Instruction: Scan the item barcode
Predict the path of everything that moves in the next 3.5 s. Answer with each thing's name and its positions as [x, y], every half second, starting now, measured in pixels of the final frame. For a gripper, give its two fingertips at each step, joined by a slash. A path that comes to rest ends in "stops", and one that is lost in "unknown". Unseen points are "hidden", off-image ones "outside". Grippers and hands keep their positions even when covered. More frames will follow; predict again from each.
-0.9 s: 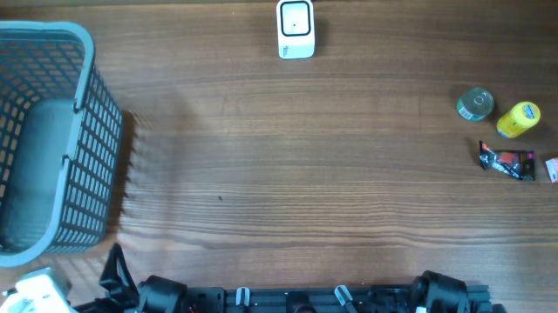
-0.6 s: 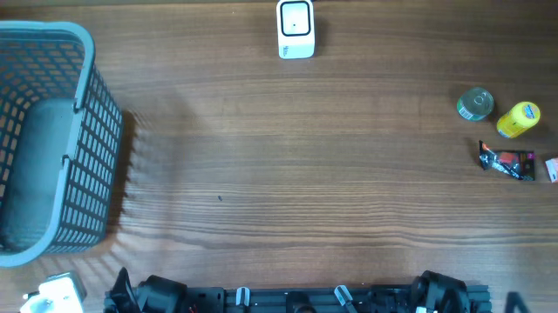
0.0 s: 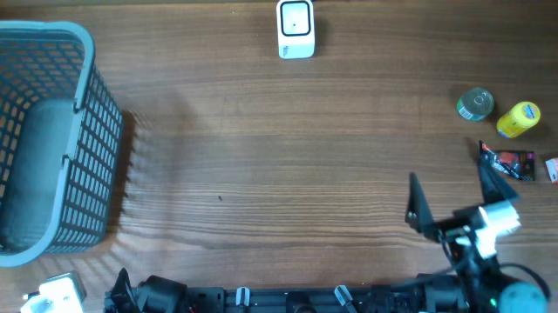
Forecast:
robot's left gripper: [62, 289]/[123, 271] [62, 289]/[123, 271] [62, 289]/[123, 271] [52, 269]/[114, 248] [125, 165]/[182, 169] [157, 166]/[204, 174] stops
robot's right gripper: [413, 169]/[475, 151] [381, 167]/[426, 155] stops

